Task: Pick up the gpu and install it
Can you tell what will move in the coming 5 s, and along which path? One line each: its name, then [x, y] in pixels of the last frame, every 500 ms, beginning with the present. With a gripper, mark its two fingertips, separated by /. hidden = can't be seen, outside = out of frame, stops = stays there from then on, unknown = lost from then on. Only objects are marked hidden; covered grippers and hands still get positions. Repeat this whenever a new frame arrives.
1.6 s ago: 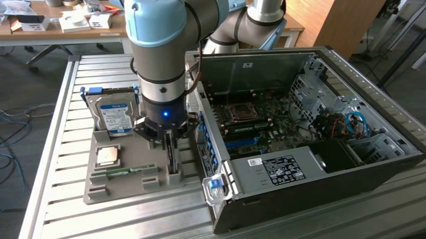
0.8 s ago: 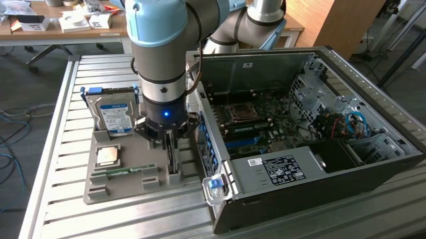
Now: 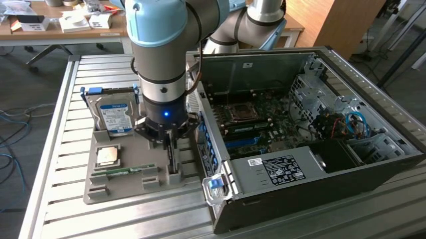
graphics card: [170, 145] [170, 145] [170, 145] [170, 145] [170, 145] [170, 145] [170, 143] [169, 140] [169, 136] [169, 130] [168, 125]
gripper: [175, 145]/[165, 146] [174, 145]/[167, 146] [174, 145]/[167, 146] [174, 145]/[167, 146] [174, 145]/[167, 146] [174, 145]/[167, 146] [174, 144]/[167, 145] [173, 140]/[166, 141] [173, 136]/[166, 137] [173, 130]/[165, 131] [173, 125]/[165, 126]

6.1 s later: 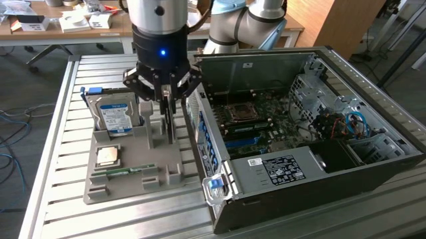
graphics card: [168, 112] [167, 106] [167, 100] [167, 94] [167, 88] [166, 83] [166, 78] [171, 78] [178, 78] [185, 77] [194, 76]
gripper: [172, 110]/[164, 111] [172, 104]/[163, 104] [172, 98]/[163, 98] [171, 92]/[162, 92] [171, 85]/[162, 86] [171, 80]/[161, 80] [171, 76]/[161, 77] [176, 76]/[167, 76] [182, 75]/[173, 76] [188, 74]/[179, 75] [196, 73]/[187, 74]

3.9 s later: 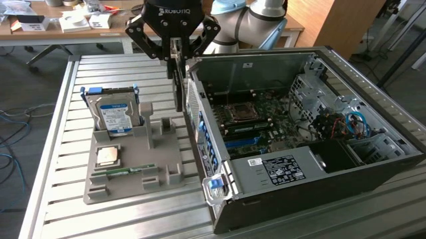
graphics card: [177, 78] [184, 77] [192, 76] [202, 75] [212, 75] [222, 74] [232, 73] [243, 72] [254, 72] [262, 71] [270, 70]
gripper: [181, 75]/[171, 76] [187, 74]/[178, 75] [194, 73]/[185, 74] [203, 72]/[194, 73] [212, 71]/[203, 72] [222, 70]/[214, 71] [233, 69]/[225, 69] [244, 68]/[236, 68] [254, 66]/[246, 67] [262, 65]/[254, 66] [270, 64]/[263, 65]

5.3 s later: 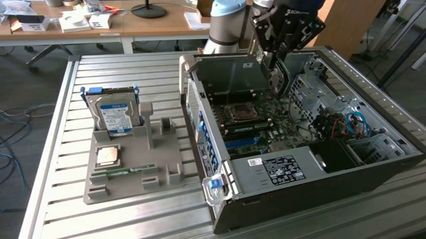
graphics card: [275, 69] [280, 68] [284, 68] [286, 68] [288, 68] [289, 68] stops
gripper: [275, 64]/[267, 64] [282, 63]/[274, 63] [286, 62]/[279, 63] [291, 61]/[284, 62] [295, 61]/[288, 62] [295, 61]/[288, 62] [293, 64]/[287, 65] stops

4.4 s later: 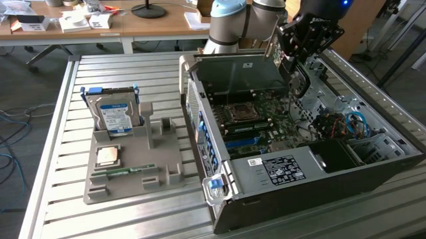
graphics card: [291, 70] [291, 70] [291, 70] [290, 70] [290, 70] [288, 70] [287, 69] [285, 69] [283, 69] stops

